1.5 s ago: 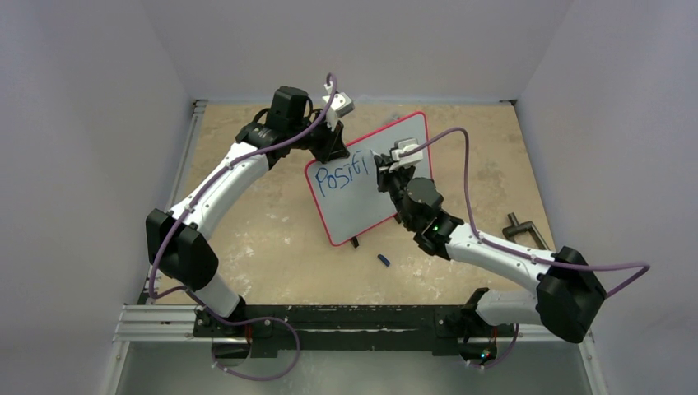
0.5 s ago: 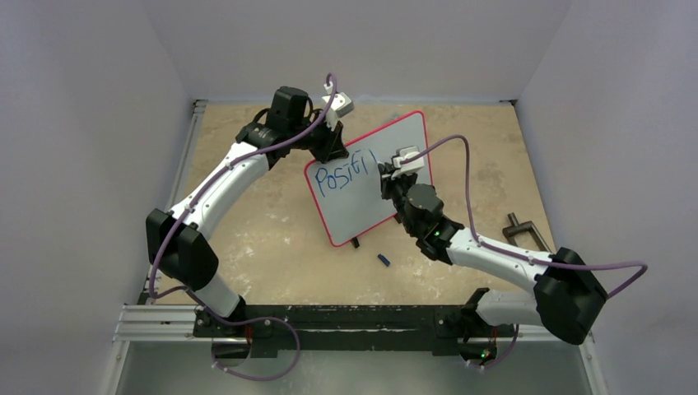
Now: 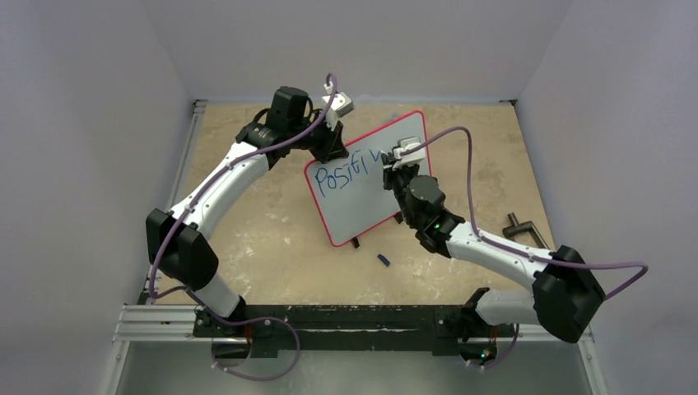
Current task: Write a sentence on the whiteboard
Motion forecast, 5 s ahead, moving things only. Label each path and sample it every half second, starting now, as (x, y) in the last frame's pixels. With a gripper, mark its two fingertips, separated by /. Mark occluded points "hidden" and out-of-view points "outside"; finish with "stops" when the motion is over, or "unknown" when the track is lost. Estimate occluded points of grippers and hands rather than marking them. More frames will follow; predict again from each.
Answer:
white marker pen: (385, 157) (390, 153) (396, 148) (394, 149) (390, 152) (390, 156) (392, 162) (391, 151) (386, 146) (390, 144) (392, 146)
robot's right gripper: (385, 153)/(388, 152) (386, 147)/(389, 146) (397, 143)/(400, 143) (393, 147)/(396, 146) (389, 150)/(392, 149) (390, 155)/(393, 154) (392, 161)/(395, 160) (392, 147)/(395, 146) (385, 143)/(388, 142) (390, 141)/(393, 140) (400, 139)/(403, 138)

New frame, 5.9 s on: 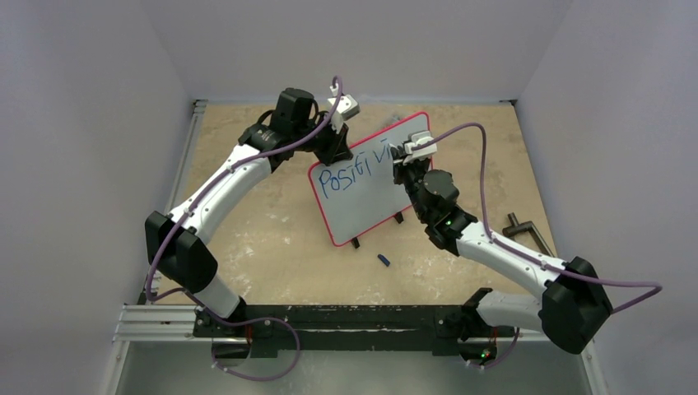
robot's right gripper: (394, 147)/(398, 146) (395, 145)/(398, 144) (400, 142)/(403, 142) (404, 140)/(408, 140) (400, 138)/(403, 137) (398, 137)/(401, 136) (398, 145)/(402, 144) (401, 154)/(404, 153) (403, 155)/(406, 154) (405, 150)/(408, 149) (410, 146)/(413, 145)

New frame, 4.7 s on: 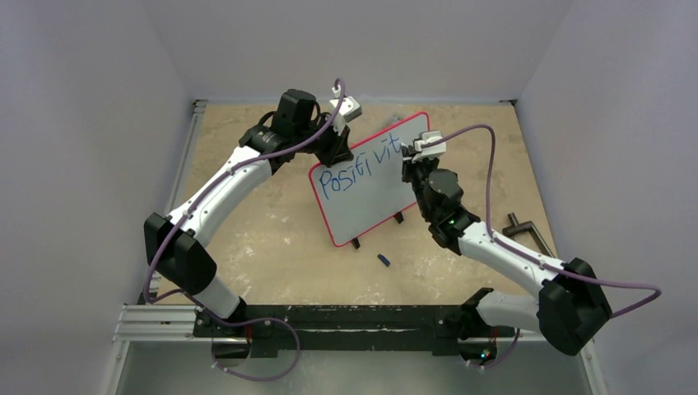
white marker pen: (406, 150) (408, 150) (409, 149) (411, 142) (412, 139) (413, 141) (414, 145) (419, 142) (420, 135) (419, 135) (419, 141)
robot's right gripper: (405, 146)/(408, 145) (414, 143)/(417, 142) (410, 146)/(413, 145) (412, 137)/(415, 137) (412, 135)/(415, 135) (413, 136)/(416, 136) (413, 142)/(417, 141) (420, 140)/(423, 139) (420, 129)/(423, 129) (419, 131)/(422, 131) (418, 138)/(422, 138)

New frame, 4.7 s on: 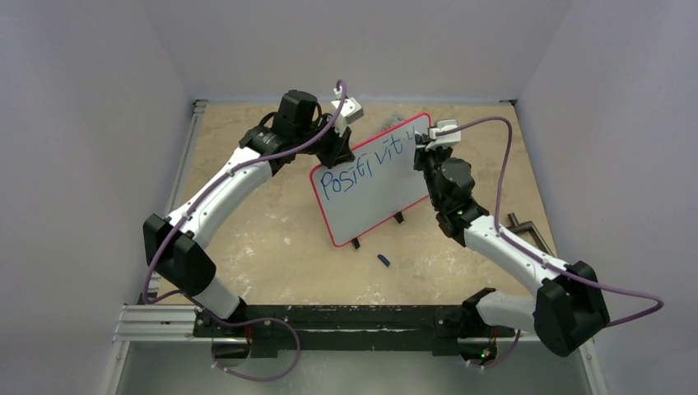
white marker pen: (419, 137) (419, 144) (419, 151) (420, 155) (418, 157) (417, 156) (422, 152) (435, 151) (438, 158) (430, 168) (407, 185)
robot's right gripper: (419, 134)/(422, 134) (419, 141)/(422, 141) (418, 149)/(421, 148) (418, 152)/(421, 151) (416, 154)/(419, 153) (415, 152)/(418, 151) (416, 149)/(420, 148) (435, 150)/(438, 150) (439, 158)/(442, 157) (432, 166)/(435, 166) (407, 183)/(409, 182)

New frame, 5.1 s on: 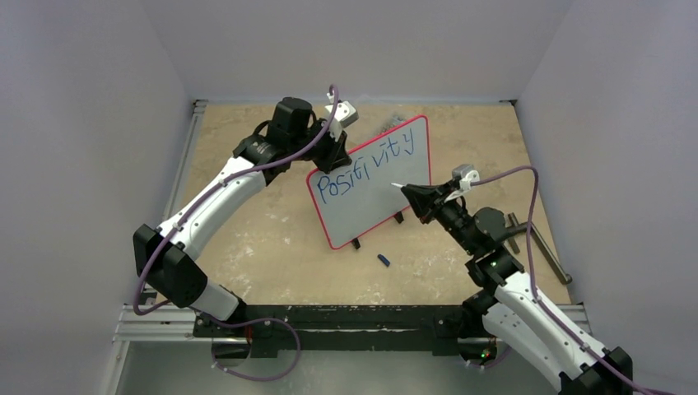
white marker pen: (402, 188) (381, 206) (364, 219) (353, 219) (346, 217) (344, 217) (343, 214) (345, 209) (348, 207) (347, 210) (347, 216)
robot's right gripper: (404, 186)/(406, 185) (375, 207)/(377, 206) (366, 218)/(368, 216) (352, 222)/(354, 219) (346, 216)/(348, 213) (343, 217)/(345, 215) (343, 213)/(345, 211) (345, 206)/(348, 204) (348, 204)/(351, 203) (347, 207)/(349, 206) (347, 214)/(349, 212)

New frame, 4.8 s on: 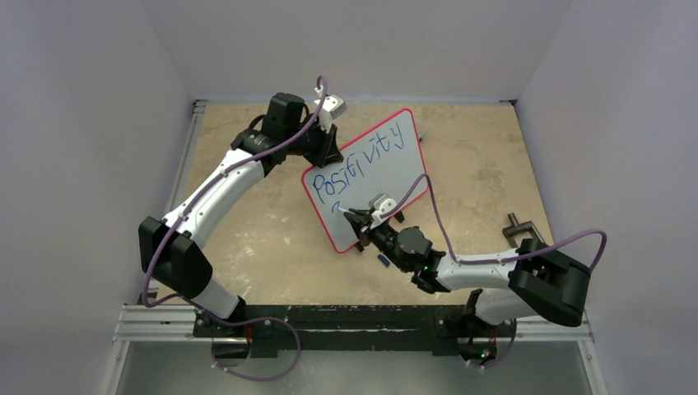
white marker pen: (347, 213) (348, 221) (351, 226) (354, 218) (357, 211) (352, 207) (344, 206) (343, 205) (346, 203) (352, 201) (356, 200)
robot's right gripper: (346, 211)/(349, 209) (348, 219)/(351, 217) (351, 222)/(353, 221) (351, 220)/(353, 218) (355, 209)/(358, 208) (350, 203)/(353, 201) (341, 202)/(344, 200) (340, 202)/(343, 200) (345, 200)/(348, 198) (353, 197)/(356, 195) (354, 200)/(356, 198)

